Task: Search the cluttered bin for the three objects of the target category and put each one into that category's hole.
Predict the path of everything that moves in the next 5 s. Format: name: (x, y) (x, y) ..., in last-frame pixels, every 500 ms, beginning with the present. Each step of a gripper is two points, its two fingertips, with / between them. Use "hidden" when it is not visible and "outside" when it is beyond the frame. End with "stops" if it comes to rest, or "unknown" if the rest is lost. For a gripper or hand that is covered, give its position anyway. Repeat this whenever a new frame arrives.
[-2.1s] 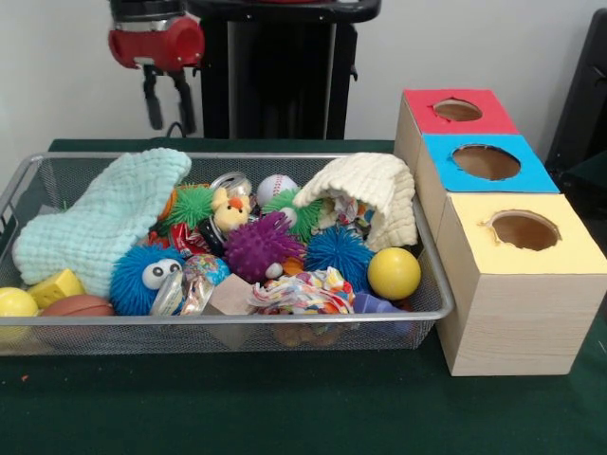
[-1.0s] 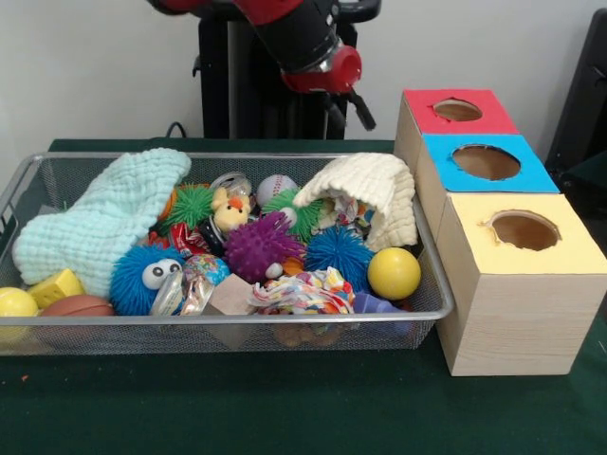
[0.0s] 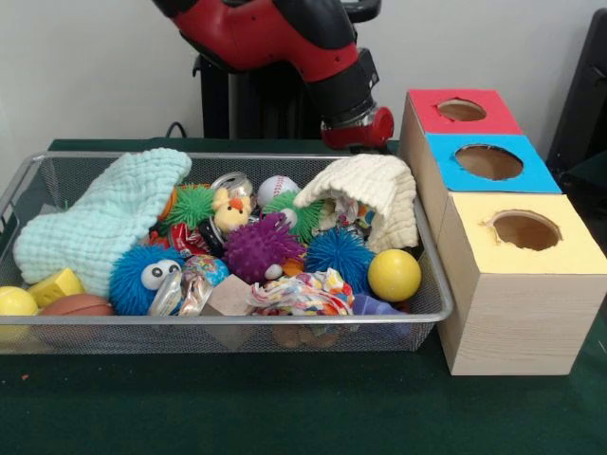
gripper: (392, 182)/(370, 183) (388, 186)/(364, 189) (381, 185)/(357, 187) (349, 166)/(327, 160) (305, 158)/(286, 149) (313, 145)/(292, 140) (334, 124)/(312, 122) (356, 128)/(331, 128) (382, 155)/(355, 161) (398, 198)/(372, 203) (393, 222)/(364, 226)

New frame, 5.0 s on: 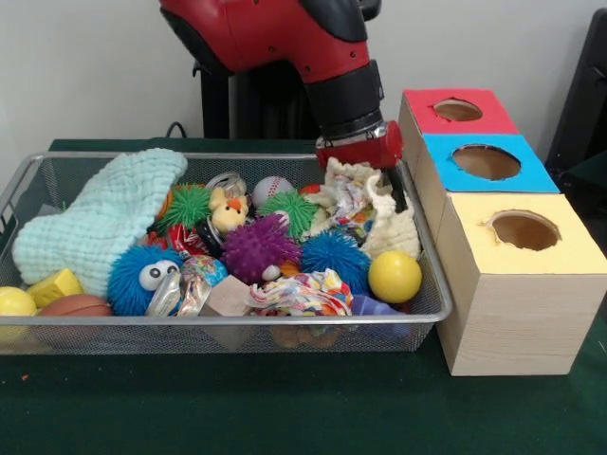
cream cloth with colorful lining: (365, 209) (357, 219) (303, 212) (252, 202) (206, 203) (206, 213) (231, 210) (273, 210) (292, 216) (305, 213) (304, 189)
gripper: (393, 219)/(365, 222) (375, 254)/(345, 252) (299, 255)/(269, 249) (244, 253)/(215, 242) (197, 256)/(168, 244) (216, 262)/(185, 261) (230, 255)/(209, 262) (313, 244)/(298, 252) (326, 247)/(309, 256) (331, 262)/(301, 267) (330, 214)/(298, 211)

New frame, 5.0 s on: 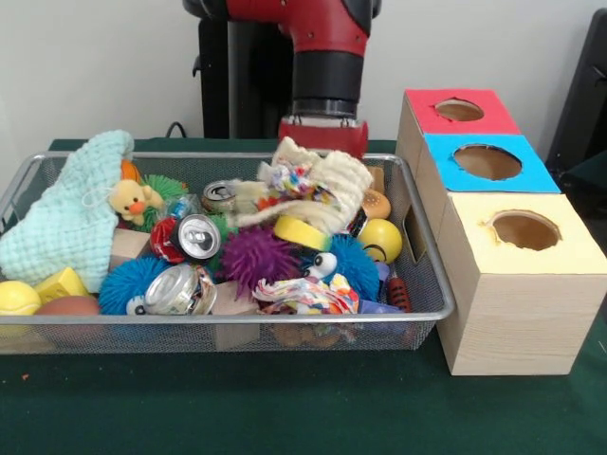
cream cloth with colorful lining: (304, 189) (282, 196) stops
gripper: (327, 211)/(295, 208) (278, 135)/(254, 126) (305, 109)/(282, 102) (298, 118)/(272, 112) (258, 101)/(230, 94) (214, 105)/(184, 94) (208, 170)/(175, 161) (198, 201)/(167, 192) (195, 211)/(166, 202) (189, 219)/(159, 210) (179, 223)/(164, 219)

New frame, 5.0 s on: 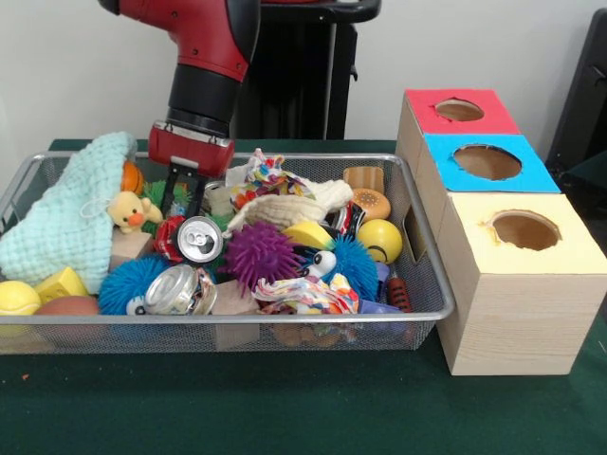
crumpled clear and blue plastic: (177, 217) (170, 216) (168, 193) (165, 175) (179, 180) (210, 166) (255, 146) (240, 110) (204, 63) (219, 28) (241, 2)
gripper: (179, 223)/(164, 219) (169, 222)/(157, 218) (169, 195)/(156, 191) (163, 169)/(149, 165) (174, 187)/(162, 186) (214, 162)/(203, 161) (256, 147)/(243, 146) (240, 104)/(225, 103) (197, 57)/(182, 56) (221, 18)/(206, 17) outside

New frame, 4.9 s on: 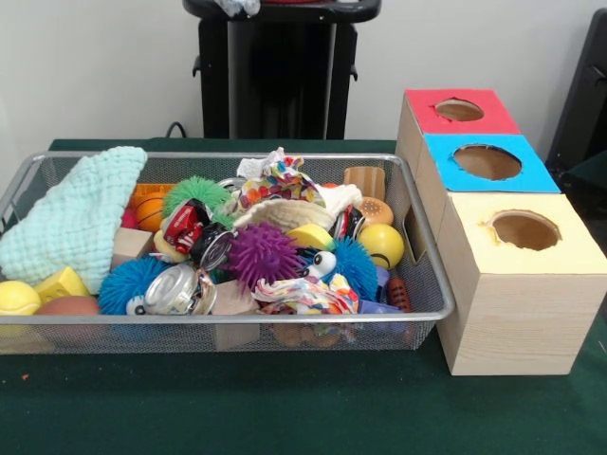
crumpled clear and blue plastic: (237, 2) (254, 0) (333, 48) (389, 73) (407, 87) (422, 107) (444, 130) (463, 141) (487, 142) hidden hidden
gripper: outside outside (333, 45)/(318, 45) (394, 73)/(381, 73) (408, 87)/(394, 87) (421, 108)/(407, 107) (444, 130)/(429, 129) (464, 139)/(450, 138) (489, 138)/(476, 136) (507, 149)/(472, 144) (495, 144)/(459, 138)

